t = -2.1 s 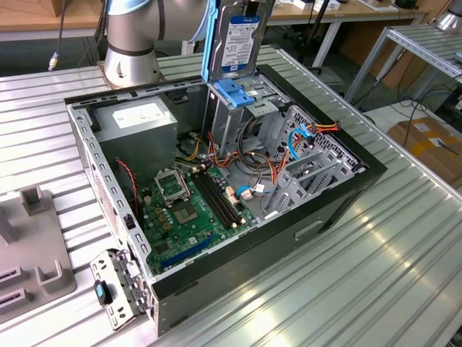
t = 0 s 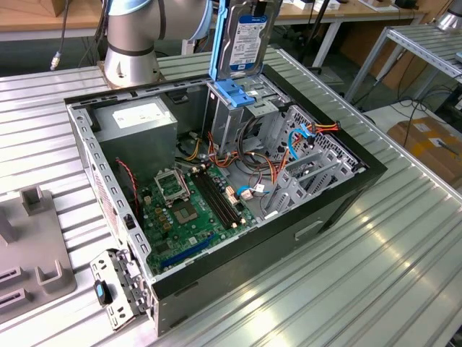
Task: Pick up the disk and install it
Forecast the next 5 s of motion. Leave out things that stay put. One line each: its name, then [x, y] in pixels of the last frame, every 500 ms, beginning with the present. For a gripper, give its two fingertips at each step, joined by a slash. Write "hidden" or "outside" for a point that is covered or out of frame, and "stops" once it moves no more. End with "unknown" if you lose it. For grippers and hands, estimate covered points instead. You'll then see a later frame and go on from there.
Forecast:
hard disk in blue caddy: [245, 35] [246, 36] [247, 36] [249, 37] [250, 39] [252, 41] [254, 43] [256, 44] [258, 46] [260, 47] [262, 49]
gripper: [249, 8]/[257, 15] [249, 8]/[258, 15] [251, 9]/[260, 16] [253, 11]/[261, 18] [255, 12]/[263, 19] [256, 14]/[265, 21] [257, 15]/[266, 22] [260, 17]/[269, 24] [262, 18]/[271, 25] [263, 20]/[273, 27] [266, 22]/[276, 29]

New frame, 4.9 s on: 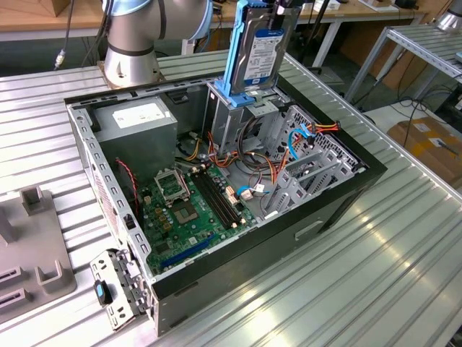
hard disk in blue caddy: [261, 48] [265, 52] [269, 56] [271, 58] [273, 59] [274, 60] [275, 61] [278, 63] [279, 65] stops
gripper: [266, 21]/[275, 29] [269, 24]/[279, 32] [275, 29]/[284, 37] [278, 32]/[288, 40] [278, 32]/[288, 40] [278, 32]/[288, 40] [279, 33]/[289, 41] [282, 35]/[292, 44] [283, 37]/[294, 45] stops

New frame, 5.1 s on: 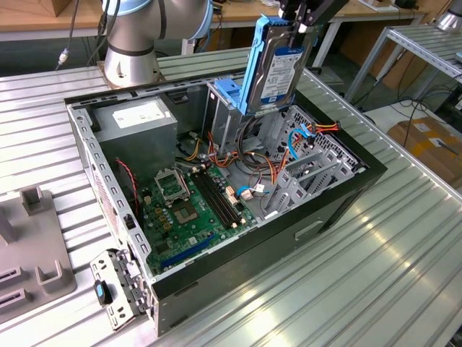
hard disk in blue caddy: [281, 66] [284, 69] [286, 70] [288, 68] [290, 69] [294, 72] [301, 79] [307, 86] [314, 93] [320, 100] [323, 104]
gripper: [285, 38]/[295, 46] [288, 41]/[298, 49] [292, 44]/[302, 53] [293, 40]/[304, 48] [294, 40]/[305, 48] [299, 44]/[310, 53] [307, 50]/[318, 59] [314, 55]/[326, 65] [324, 63]/[337, 73] [333, 70]/[346, 81] [342, 78]/[356, 89]

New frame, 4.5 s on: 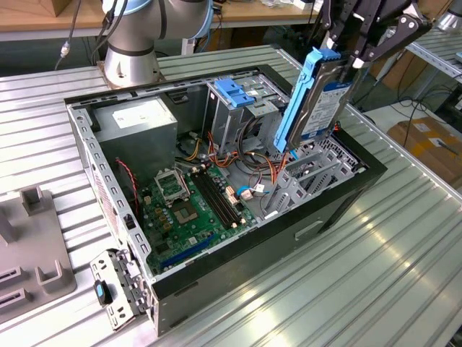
hard disk in blue caddy: [320, 100] [323, 104] [326, 109] [329, 114] [332, 118] [332, 121] [331, 123] [330, 125] [330, 127] stops
gripper: [333, 70]/[346, 81] [342, 78]/[356, 89] [344, 82]/[357, 92] [348, 83]/[361, 94] [347, 88]/[360, 99] [346, 90]/[359, 100] [345, 94]/[357, 104] [345, 95]/[358, 105] [344, 98]/[356, 108] stops

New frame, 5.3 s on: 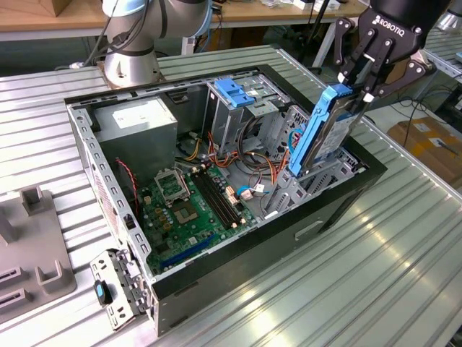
hard disk in blue caddy: [328, 129] [327, 131] [325, 135] [321, 140] [317, 146] [313, 151] [310, 157] [307, 161] [305, 165] [303, 168] [299, 180]
gripper: [342, 99]/[355, 109] [341, 100]/[354, 110] [338, 105]/[351, 115] [335, 111]/[347, 121] [332, 117]/[343, 127] [328, 123]/[339, 133] [324, 130]/[335, 140] [321, 136]/[331, 146] [318, 141]/[328, 151] stops

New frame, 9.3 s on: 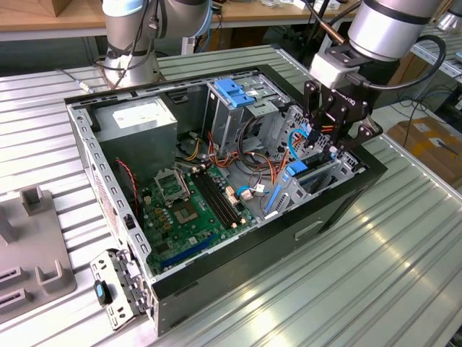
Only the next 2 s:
gripper: [312, 143]/[325, 155] [312, 143]/[326, 155] [312, 140]/[325, 153] [309, 137]/[323, 149] [311, 133]/[324, 146]

